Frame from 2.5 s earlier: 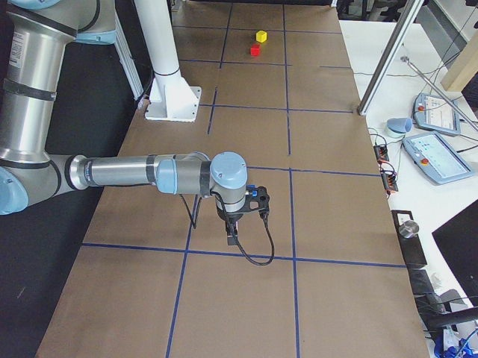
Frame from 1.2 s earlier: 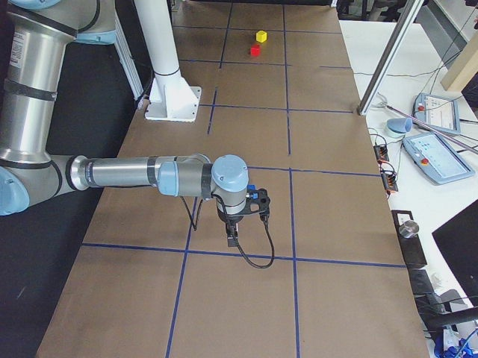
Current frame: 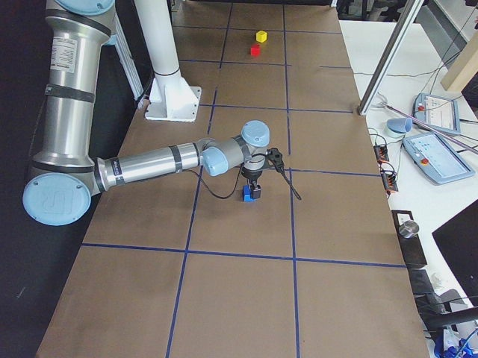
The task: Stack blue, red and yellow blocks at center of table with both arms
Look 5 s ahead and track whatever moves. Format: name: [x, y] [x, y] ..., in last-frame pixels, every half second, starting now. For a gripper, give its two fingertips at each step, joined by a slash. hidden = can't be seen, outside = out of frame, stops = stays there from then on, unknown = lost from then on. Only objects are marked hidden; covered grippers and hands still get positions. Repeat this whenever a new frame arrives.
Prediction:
blue block: [249, 193] [249, 193] [249, 193] [249, 193] [249, 193] [250, 188] [253, 172] [253, 122] [255, 115] [256, 108] [257, 104]
robot's right gripper: [246, 177]/[253, 197] [249, 170]/[253, 188] [249, 173]/[253, 190] [247, 180]/[251, 197] [249, 183]/[252, 200] [249, 185]/[251, 199] [253, 167]/[255, 177] [254, 118]/[254, 127] [256, 97]/[256, 105] [258, 100]/[257, 107] [259, 100]/[258, 107]

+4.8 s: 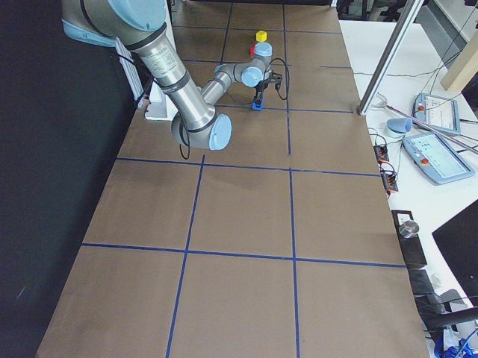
robot's left gripper: outside outside outside outside outside [254, 6]/[252, 11] [255, 28]/[251, 34] [252, 38]/[249, 46] [253, 43]/[251, 50] [254, 46]/[252, 52] [255, 48]/[253, 52]
robot's right gripper: [259, 100]/[258, 107] [258, 101]/[258, 108] [258, 101]/[257, 108] [257, 101]/[257, 108] [261, 94]/[260, 106] [264, 91]/[263, 106] [262, 102]/[262, 118] [260, 107]/[261, 124] stops

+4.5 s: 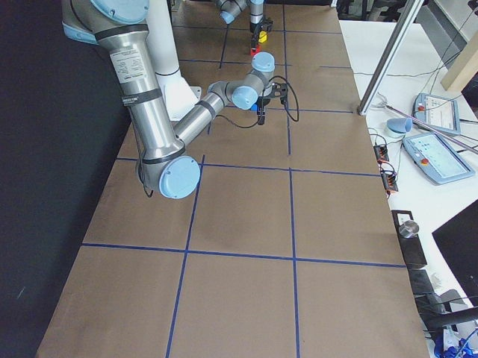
red block: [255, 50] [253, 58] [252, 66] [250, 75] hidden hidden hidden hidden hidden hidden hidden
robot's left gripper: [254, 46]/[252, 52] [255, 48]/[253, 52] [257, 56]/[256, 61] [248, 77]/[248, 82] [252, 89]/[252, 96] [254, 91]/[254, 98] [254, 92]/[254, 99] [254, 93]/[254, 100] [254, 93]/[253, 100] [255, 89]/[254, 100] [260, 72]/[259, 81]
robot's right gripper: [260, 108]/[260, 124] [260, 108]/[260, 124] [261, 108]/[261, 124] [266, 112]/[267, 129] [268, 116]/[269, 133] stops

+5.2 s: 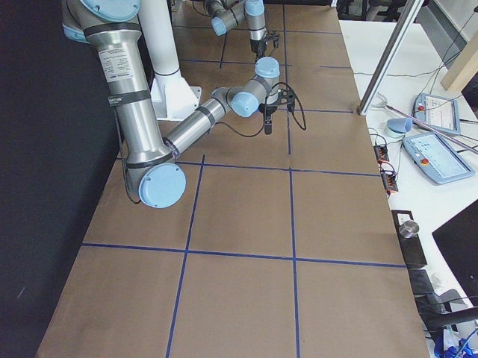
robot's left gripper: [262, 63]/[259, 72] [269, 40]/[263, 48] [269, 22]/[261, 29] [267, 23]/[259, 29] [267, 27]/[260, 32] [264, 31]/[257, 36] [262, 34]/[255, 39] [261, 34]/[255, 39] [260, 36]/[256, 39] [266, 36]/[263, 40] [265, 49]/[263, 53]

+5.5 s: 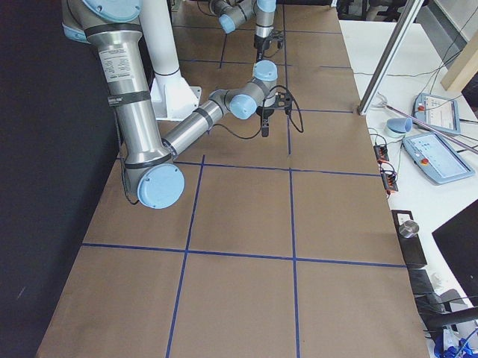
robot's left gripper: [257, 69]/[256, 74] [258, 81]/[258, 87] [255, 84]/[255, 91] stops

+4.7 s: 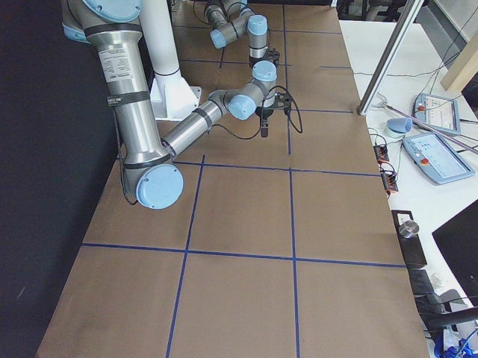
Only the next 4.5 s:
robot's left gripper: [256, 86]/[255, 92] [255, 86]/[255, 92] [254, 82]/[253, 92] [260, 64]/[258, 73] [266, 31]/[260, 39] outside/[267, 4] outside outside stops
robot's right gripper: [264, 119]/[264, 136] [264, 120]/[264, 136] [264, 120]/[264, 136] [266, 121]/[267, 138] [270, 139]/[273, 158] [264, 165]/[268, 187] [248, 189]/[251, 213] [239, 202]/[241, 226] [236, 219]/[239, 245] [238, 222]/[240, 248]

